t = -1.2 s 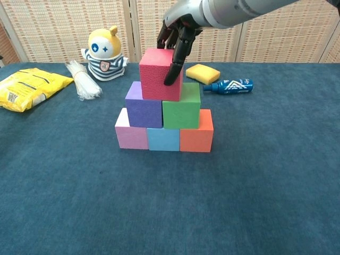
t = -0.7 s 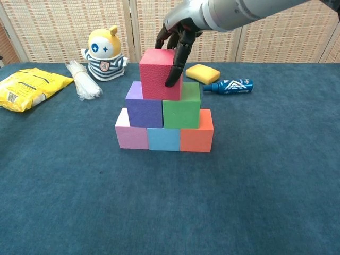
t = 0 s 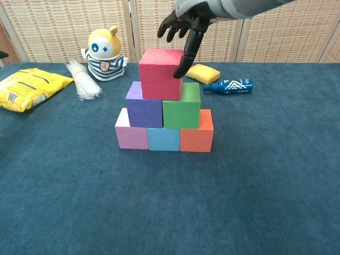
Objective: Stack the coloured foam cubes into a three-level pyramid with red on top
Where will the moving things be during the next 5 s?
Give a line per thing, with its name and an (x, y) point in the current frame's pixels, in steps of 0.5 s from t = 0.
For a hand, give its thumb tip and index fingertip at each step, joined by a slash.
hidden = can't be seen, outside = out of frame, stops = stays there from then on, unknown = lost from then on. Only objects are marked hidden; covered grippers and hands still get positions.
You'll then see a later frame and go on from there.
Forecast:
left robot hand: (0, 93)/(8, 55) (5, 115)/(24, 79) (38, 135)/(62, 101) (67, 147)/(95, 106) (66, 150)/(94, 109) (62, 154)/(89, 114) (67, 158)/(93, 120) (83, 165)/(109, 132) (90, 165)/(116, 135) (92, 165)/(117, 134) (87, 167)/(114, 132)
right robot hand: (175, 76)/(159, 36) (232, 78)/(217, 40) (228, 105)/(217, 69) (207, 105)/(202, 70) (200, 110)/(196, 74) (206, 110)/(201, 75) (218, 114)/(211, 79) (217, 124)/(211, 89) (213, 127)/(206, 91) (213, 127)/(206, 91) (219, 126)/(212, 90)

